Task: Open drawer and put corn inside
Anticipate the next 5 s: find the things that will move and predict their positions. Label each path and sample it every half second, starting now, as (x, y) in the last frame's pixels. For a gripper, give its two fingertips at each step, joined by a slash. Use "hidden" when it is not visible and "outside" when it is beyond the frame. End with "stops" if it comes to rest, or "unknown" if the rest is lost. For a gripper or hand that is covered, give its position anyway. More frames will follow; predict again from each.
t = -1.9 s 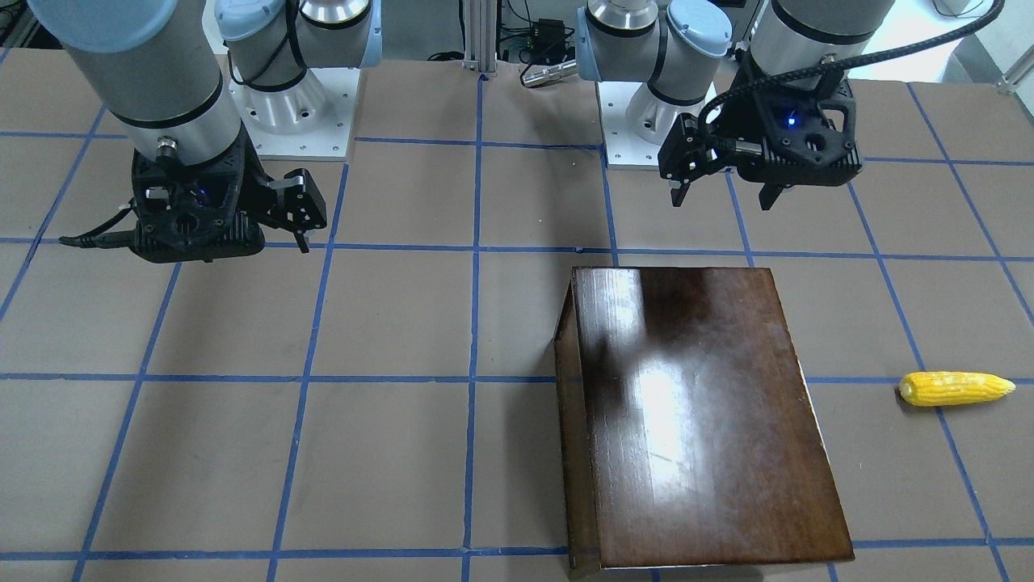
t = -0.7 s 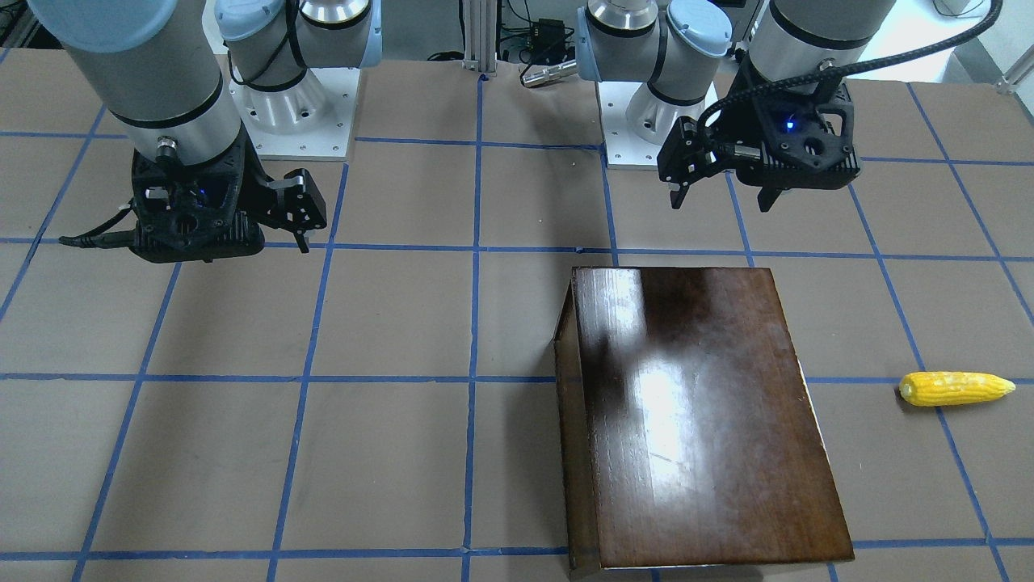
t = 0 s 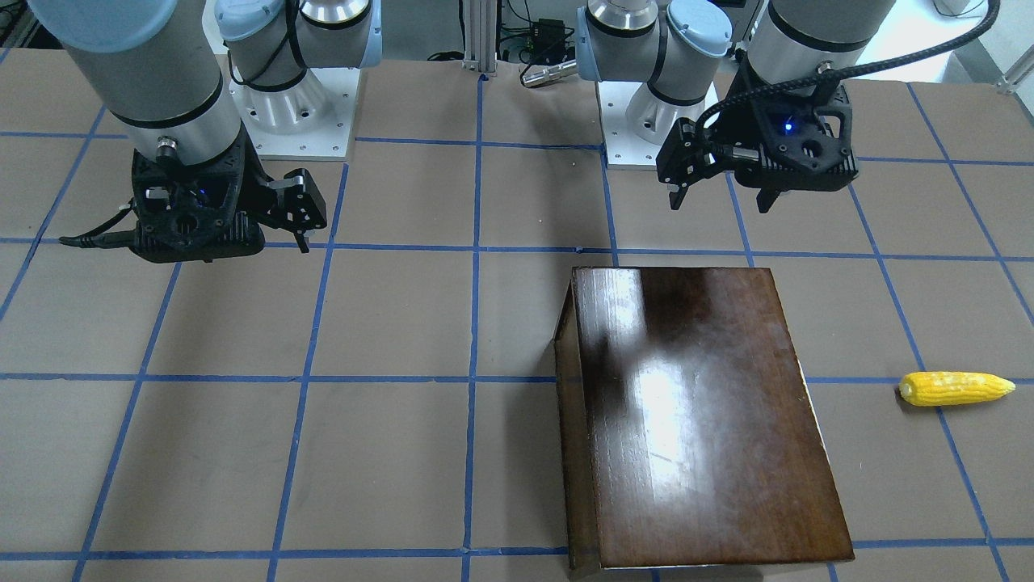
robot's left gripper: (756, 209)/(676, 205) (760, 208)/(679, 205) (766, 210)/(685, 205) (828, 222)/(748, 214) (904, 261)/(833, 254) (912, 327)/(857, 318) (877, 383)/(832, 375) (850, 399)/(810, 391) (841, 405)/(800, 396) (827, 413)/(787, 404) (822, 418)/(783, 409)

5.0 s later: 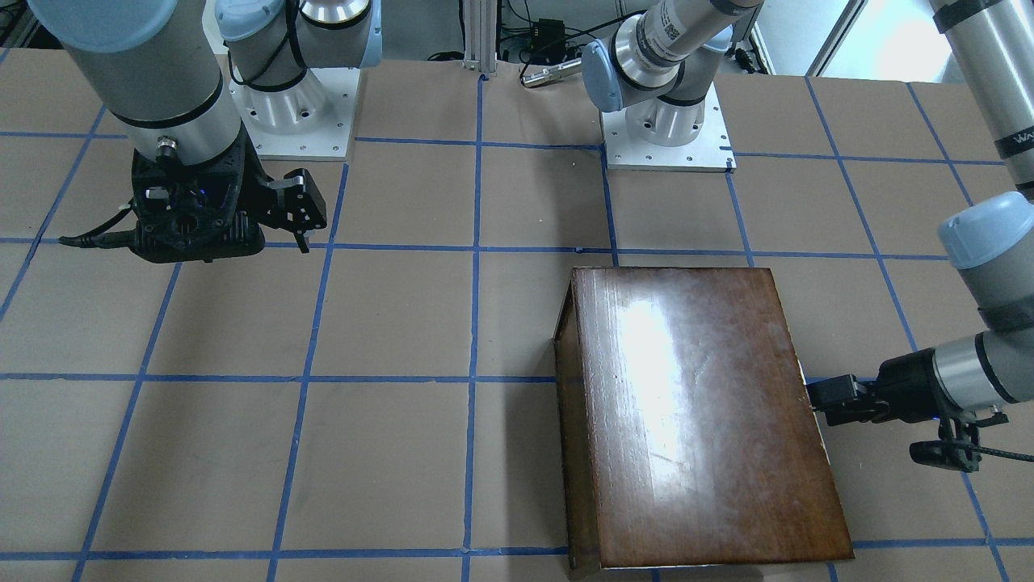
wooden drawer with pale interior: hidden hidden hidden (729, 412) (748, 413) (766, 413) (784, 414) (793, 414) (802, 414) stops
robot's left gripper: (822, 418)/(783, 409) (818, 418)/(778, 410) (828, 420)/(787, 411) (852, 421)/(806, 413) (868, 422)/(822, 415) (890, 423)/(845, 418) (910, 420)/(866, 416) (922, 419)/(878, 416) (935, 420)/(891, 418) (949, 418)/(904, 415) (1000, 396)/(945, 391)

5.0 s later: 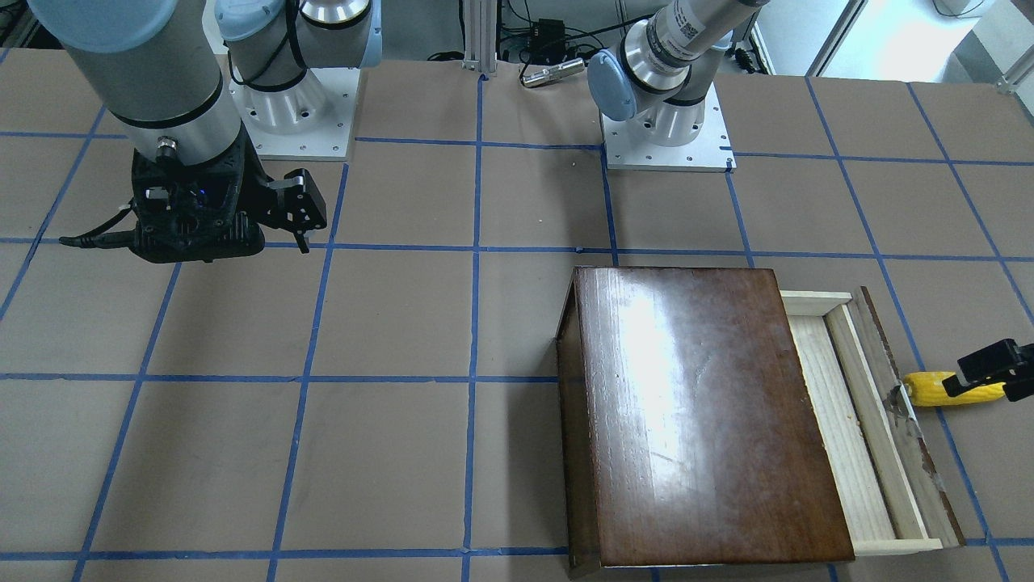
yellow corn cob: (955, 388) (955, 388) (955, 388) (955, 388) (955, 388) (955, 388) (955, 388) (955, 388) (956, 388) (962, 390) (977, 389)
robot's left gripper: (1001, 395)/(946, 391) outside/(998, 349) outside/(1004, 335) outside/(991, 341) (1027, 400)/(973, 352) (990, 406)/(952, 354) (968, 409)/(943, 356) (961, 418)/(941, 366) (956, 412)/(942, 375) (951, 402)/(945, 385) (973, 401)/(963, 385)

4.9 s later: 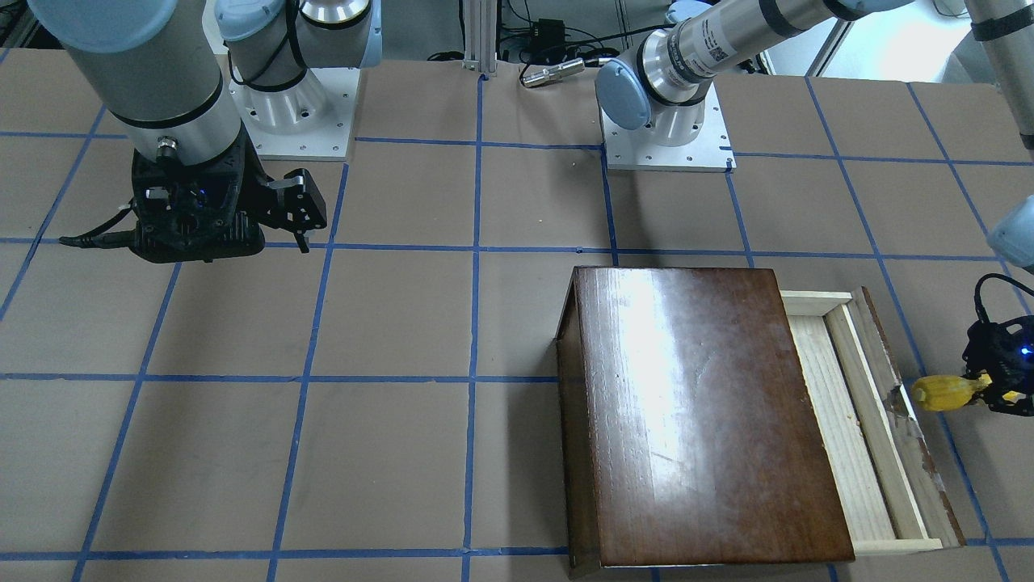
yellow corn cob: (968, 391) (1005, 381) (1030, 372) (1009, 373) (944, 388) (902, 398) (876, 402) (854, 407) (843, 412) (834, 417) (834, 417)
robot's left gripper: (963, 402)/(955, 386) (1007, 388)/(992, 374) outside/(1022, 363) (1021, 377)/(999, 371) (944, 390)/(922, 389) (885, 400)/(865, 401) (863, 403)/(843, 403) (889, 397)/(836, 398) (915, 376)/(844, 376) (861, 326)/(782, 324) (773, 245)/(693, 235)

